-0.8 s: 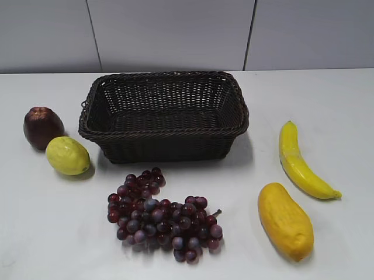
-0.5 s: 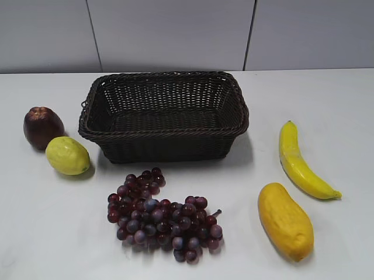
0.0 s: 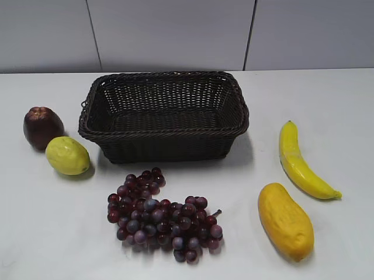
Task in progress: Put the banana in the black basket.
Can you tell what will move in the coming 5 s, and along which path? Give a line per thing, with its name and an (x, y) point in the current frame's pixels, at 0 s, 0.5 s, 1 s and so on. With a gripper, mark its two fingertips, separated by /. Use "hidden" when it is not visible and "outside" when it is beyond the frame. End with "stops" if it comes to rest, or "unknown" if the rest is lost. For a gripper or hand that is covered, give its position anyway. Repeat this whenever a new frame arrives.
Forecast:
yellow banana: (301, 165) (301, 165) (301, 165) (301, 165) (301, 165) (301, 165) (301, 165) (301, 165) (311, 144) (299, 92) (233, 54)
robot's right gripper: outside outside outside (352, 109)/outside (281, 119)/(315, 119) (277, 147)/(309, 147) (277, 157)/(304, 156) (281, 163)/(299, 163) (287, 154)/(305, 153) (280, 87)/(300, 87) (199, 38)/(218, 38)

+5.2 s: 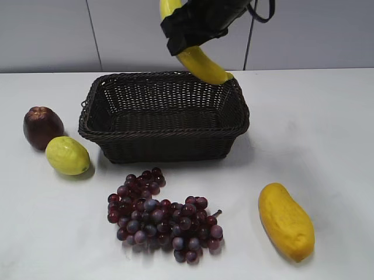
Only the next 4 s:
yellow banana: (189, 49) (171, 88) (166, 115) (164, 122) stops
robot's right gripper: (170, 54)/(186, 49) (157, 95)/(173, 84) (158, 83)/(182, 68) (230, 46)/(263, 32) (359, 84)/outside outside outside outside outside

